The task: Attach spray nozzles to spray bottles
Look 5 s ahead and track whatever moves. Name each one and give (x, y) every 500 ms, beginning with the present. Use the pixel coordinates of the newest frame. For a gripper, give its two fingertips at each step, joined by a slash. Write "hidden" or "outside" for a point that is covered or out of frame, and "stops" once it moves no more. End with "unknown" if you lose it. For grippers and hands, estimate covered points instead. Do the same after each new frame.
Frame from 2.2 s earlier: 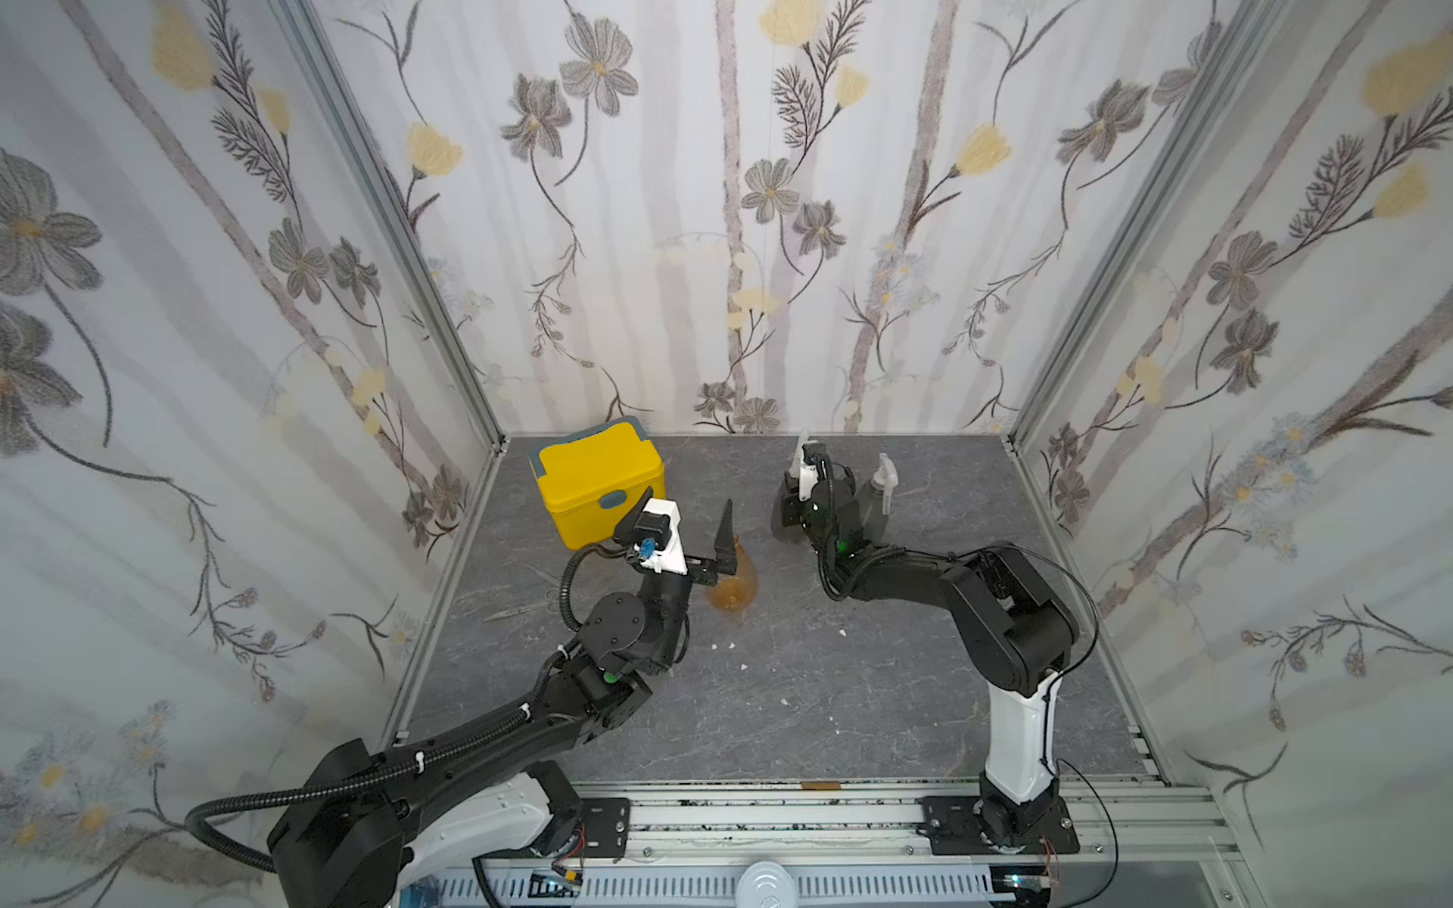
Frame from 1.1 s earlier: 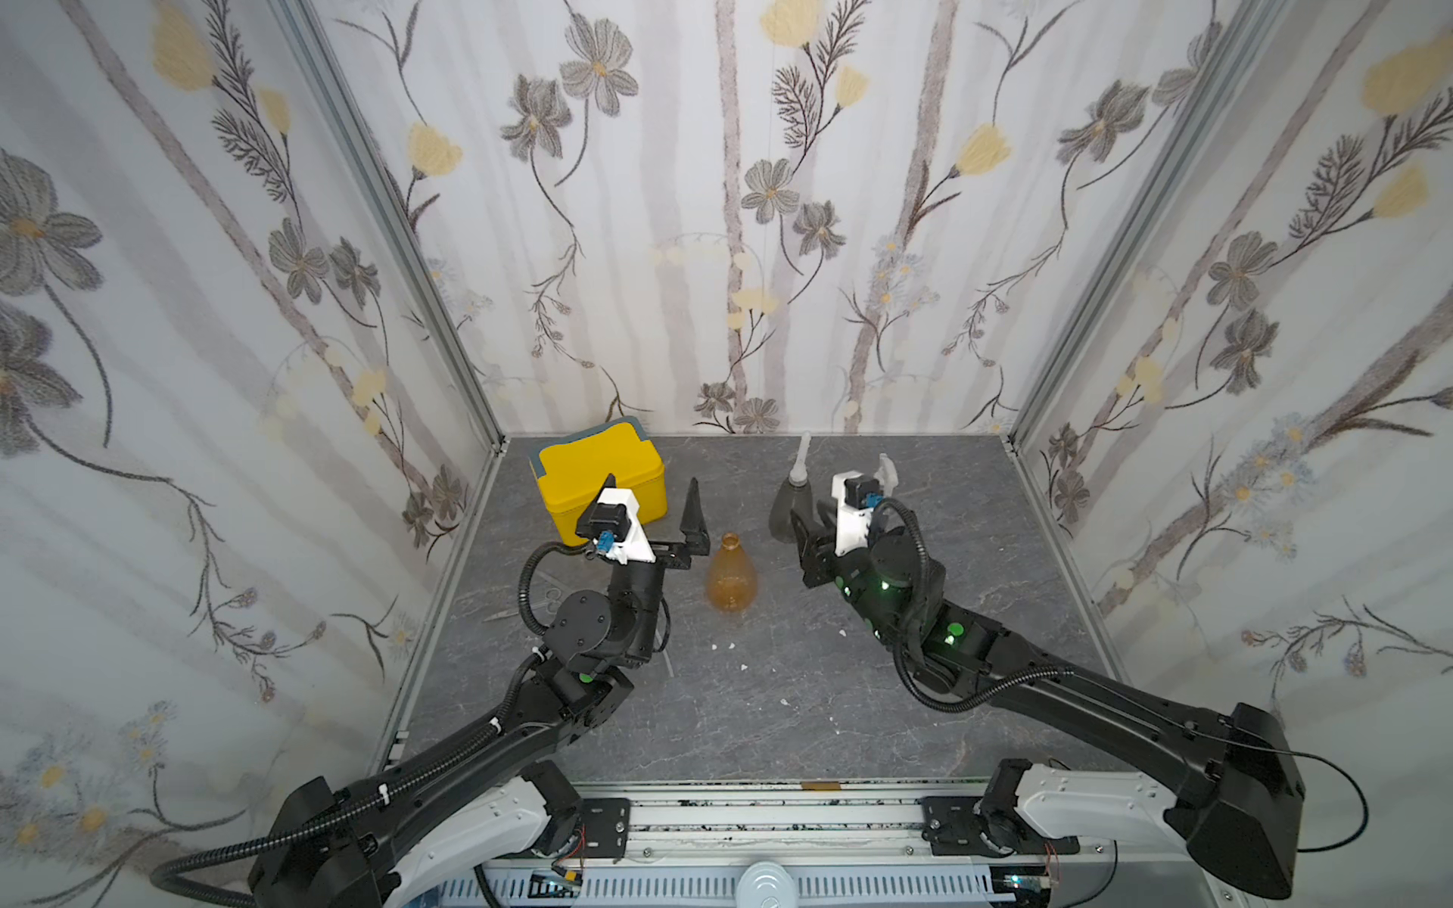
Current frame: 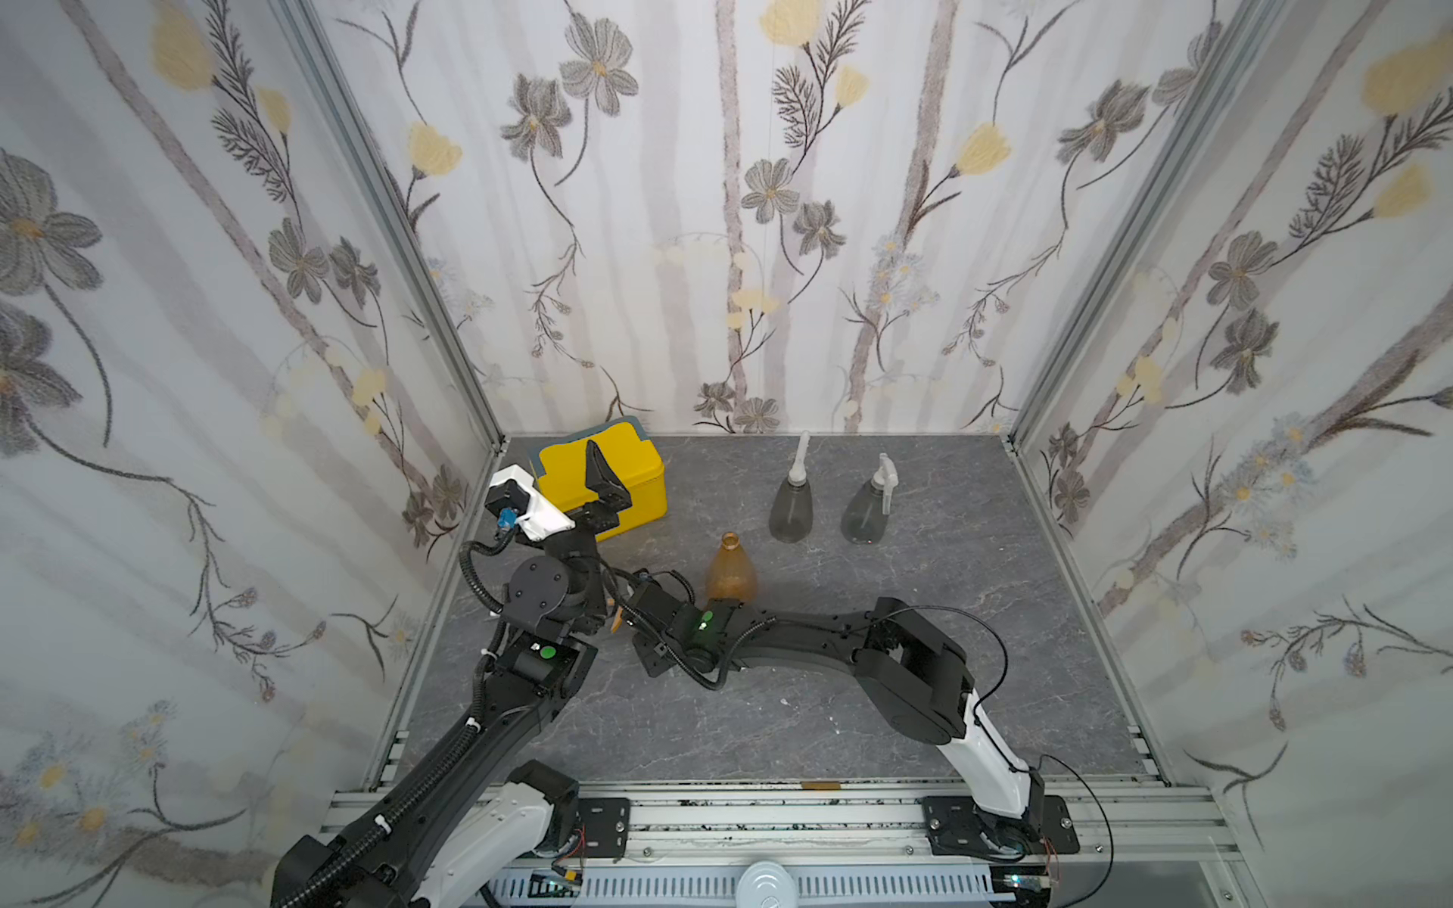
amber spray bottle: (731, 574) (731, 574) hidden (731, 574) (731, 574) (731, 574) (731, 574) (728, 578) (722, 586) (797, 520) (815, 531)
orange and gray spray nozzle: (640, 613) (638, 617) (683, 558) (818, 567) (846, 605) stops
robot's left gripper: (526, 471)/(591, 444) (528, 470)/(592, 444) (528, 465)/(595, 444) (564, 454)/(630, 446) (583, 453)/(648, 449) (589, 451)/(654, 449) (589, 453)/(654, 450) (590, 454)/(654, 450) (591, 454)/(656, 451) (711, 477)/(765, 516) (766, 528)/(806, 585)
robot's right gripper: (644, 643)/(664, 632) (661, 633)/(662, 632) (711, 591)/(713, 590) (863, 595)/(865, 595) (845, 640)/(855, 641) (785, 580)/(815, 571) (708, 537)/(735, 518) (708, 543)/(726, 531) (710, 542)/(721, 535) (803, 470)/(817, 465) (823, 477)/(835, 471)

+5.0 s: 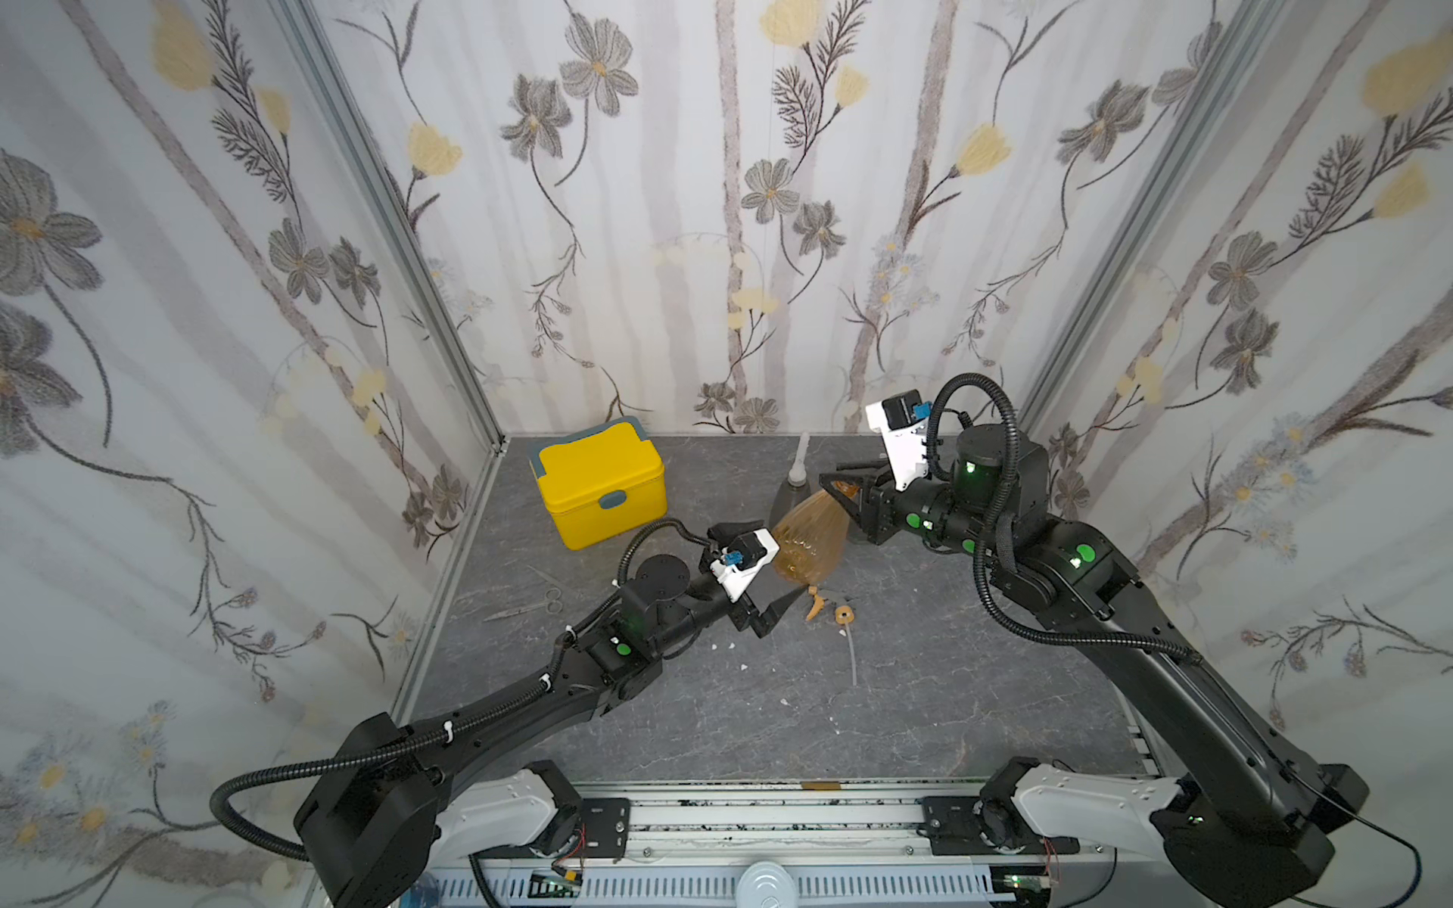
amber spray bottle: (815, 531) (801, 543) (800, 539) (773, 518) (750, 498) (751, 497) (756, 504) (758, 507) (769, 518) (785, 534) (788, 544)
orange and gray spray nozzle: (838, 611) (838, 611) (838, 611) (838, 611) (838, 611) (839, 610) (842, 608) (843, 576) (866, 478) (893, 386) (870, 388)
robot's left gripper: (766, 528)/(806, 585) (773, 535)/(810, 588) (777, 537)/(810, 586) (748, 516)/(792, 558) (727, 497)/(778, 534) (732, 500)/(783, 539) (736, 503)/(786, 542) (736, 503)/(786, 543) (747, 517)/(794, 559) (769, 534)/(812, 580) (772, 537)/(814, 584)
robot's right gripper: (823, 477)/(835, 471) (808, 491)/(818, 484) (803, 495)/(824, 482) (877, 475)/(902, 473) (840, 595)/(861, 594) (839, 606)/(858, 605) (835, 611)/(854, 609) (837, 587)/(850, 586) (852, 476)/(865, 473) (895, 352)/(908, 344) (862, 377)/(876, 368)

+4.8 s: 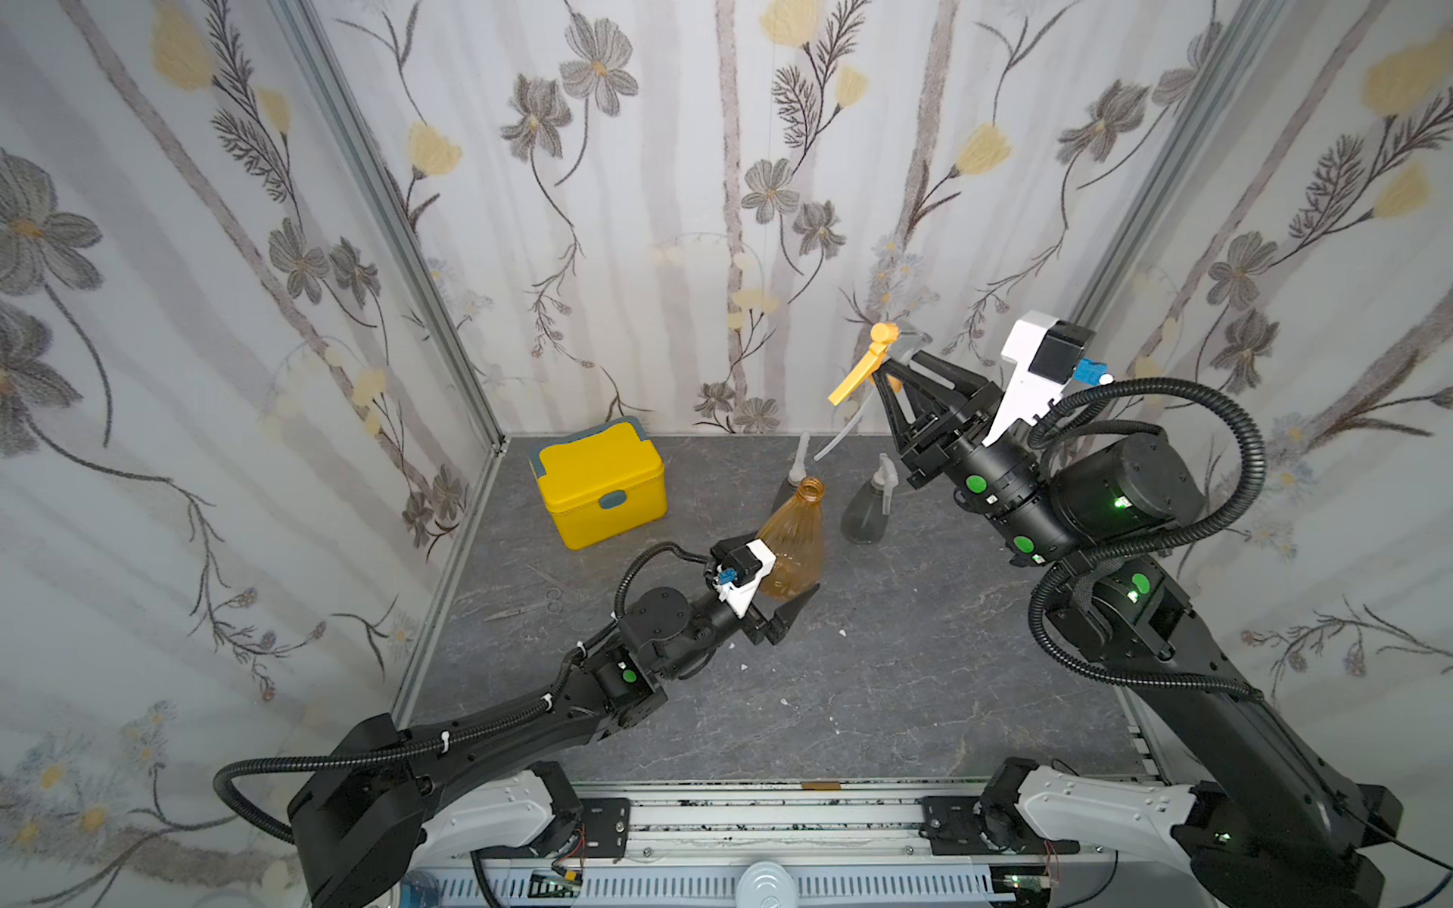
orange and gray spray nozzle: (883, 372) (849, 411) (871, 404) (873, 399) (830, 451) (809, 501) (811, 506) (813, 508) (808, 506) stops
robot's left gripper: (772, 537)/(814, 583) (771, 538)/(813, 584) (775, 541)/(816, 588) (781, 542)/(821, 589) (781, 542)/(821, 589) (786, 544)/(826, 592) (788, 554)/(826, 602) stops
robot's right gripper: (878, 359)/(892, 350) (844, 399)/(857, 391) (866, 390)/(880, 381) (874, 378)/(888, 367) (827, 433)/(839, 421) (801, 493)/(812, 481) (805, 503)/(817, 490) (813, 505)/(828, 491) (801, 499)/(815, 485) (809, 508)/(822, 495) (800, 507)/(815, 499)

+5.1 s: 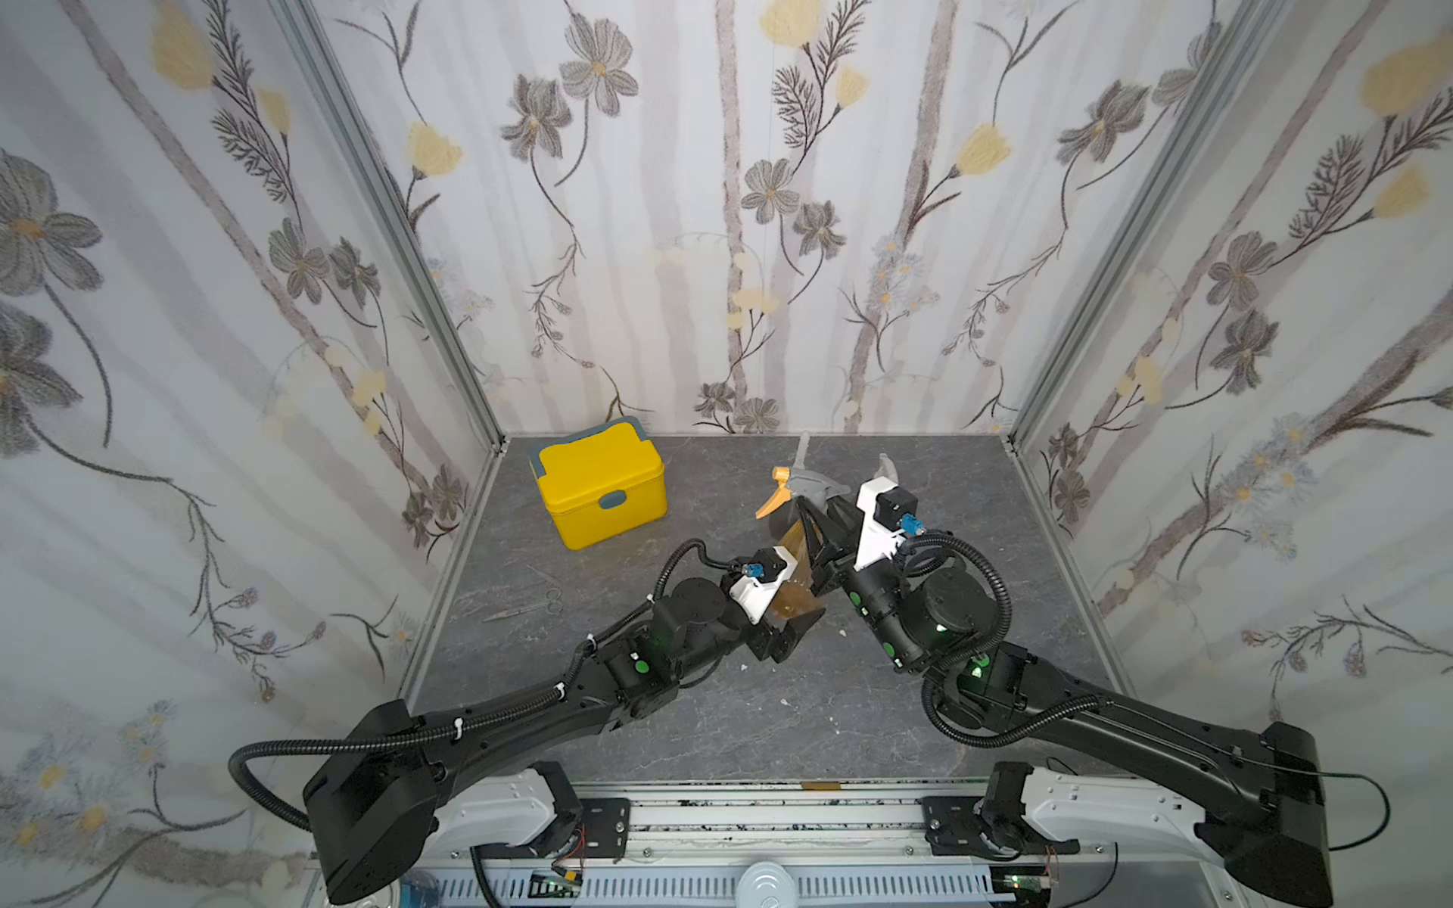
orange and gray spray nozzle: (801, 499) (793, 487) (790, 476) (790, 472) (804, 481) (808, 488) (806, 490) (804, 493) (794, 487) stops
robot's left gripper: (783, 564)/(821, 608) (773, 558)/(814, 599) (777, 540)/(820, 582) (778, 535)/(822, 577) (794, 546)/(832, 594) (800, 551)/(836, 602) (801, 552)/(836, 603) (789, 562)/(825, 609) (766, 557)/(808, 596) stops
robot's right gripper: (796, 505)/(813, 498) (786, 498)/(808, 493) (782, 507)/(811, 498) (793, 535)/(825, 516) (824, 521)/(843, 484) (807, 531)/(815, 496) (806, 517)/(809, 503) (796, 526)/(802, 513) (767, 507)/(781, 500) (767, 507)/(784, 504) (771, 507)/(794, 503)

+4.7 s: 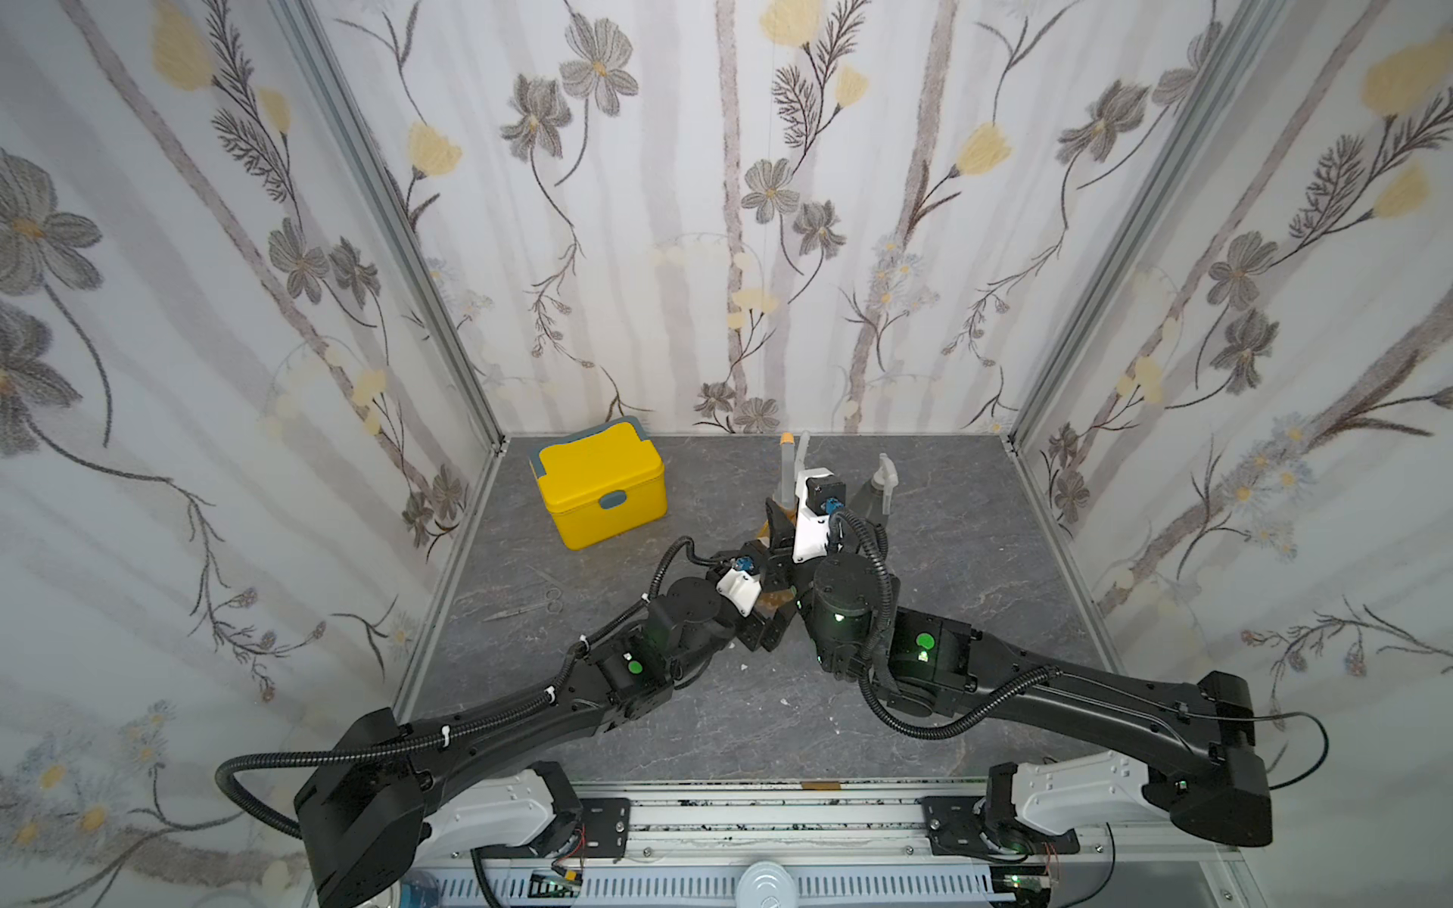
amber spray bottle: (779, 565) (780, 557) (790, 554) (800, 557) (802, 558) (796, 557) (791, 553) (788, 552) (796, 554) (809, 563) (819, 571)
orange and gray spray nozzle: (788, 484) (791, 475) (792, 471) (799, 474) (802, 476) (801, 473) (797, 471) (798, 475) (812, 480) (828, 491) (838, 501)
robot's left gripper: (762, 555)/(805, 594) (766, 544)/(810, 584) (776, 534)/(819, 578) (793, 544)/(831, 594) (793, 546)/(831, 596) (788, 544)/(827, 590) (778, 541)/(820, 583) (776, 539)/(819, 581) (782, 536)/(824, 580) (794, 546)/(832, 594) (812, 558)/(843, 613)
robot's right gripper: (769, 505)/(786, 503) (769, 515)/(800, 508) (807, 538)/(833, 519) (819, 510)/(830, 487) (801, 510)/(808, 492) (786, 504)/(795, 489) (777, 498)/(792, 487) (777, 496)/(801, 489) (787, 518)/(825, 501) (859, 524)/(907, 486) (825, 514)/(852, 462)

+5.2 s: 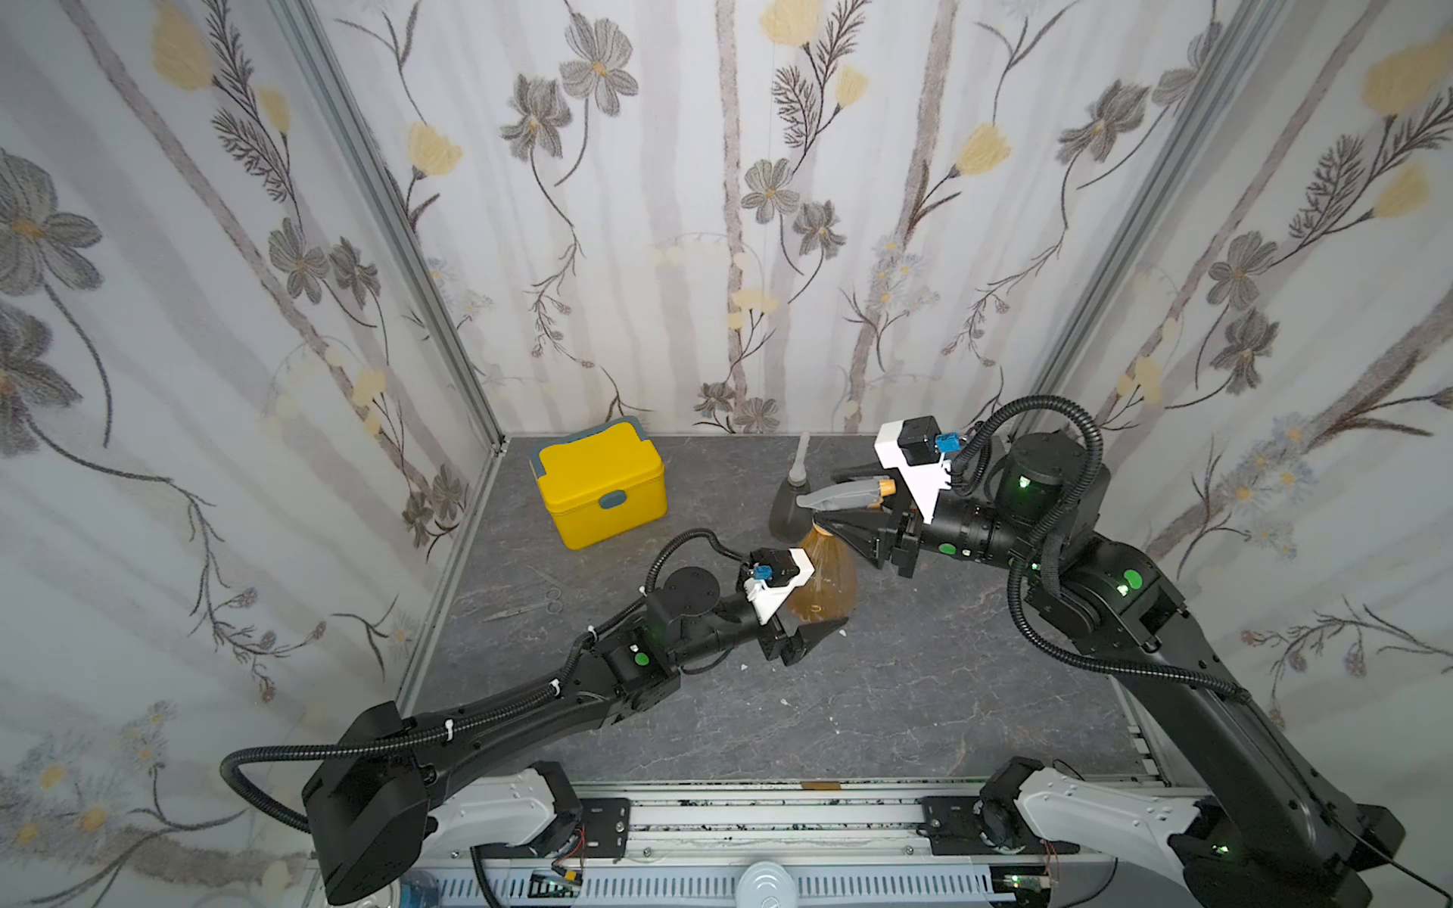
robot's left gripper: (813, 562)/(843, 617) (809, 564)/(840, 617) (795, 560)/(831, 608) (783, 553)/(823, 598) (784, 536)/(826, 579) (784, 536)/(826, 579) (798, 547)/(836, 595) (812, 561)/(843, 614) (809, 561)/(842, 613) (798, 562)/(833, 610) (789, 559)/(827, 603)
robot's right gripper: (816, 516)/(832, 479) (813, 516)/(821, 499) (803, 507)/(817, 496) (795, 495)/(814, 489) (780, 511)/(821, 496) (802, 545)/(836, 519) (867, 531)/(884, 515) (828, 531)/(839, 509) (813, 520)/(822, 502) (803, 516)/(815, 502) (794, 509)/(809, 499)

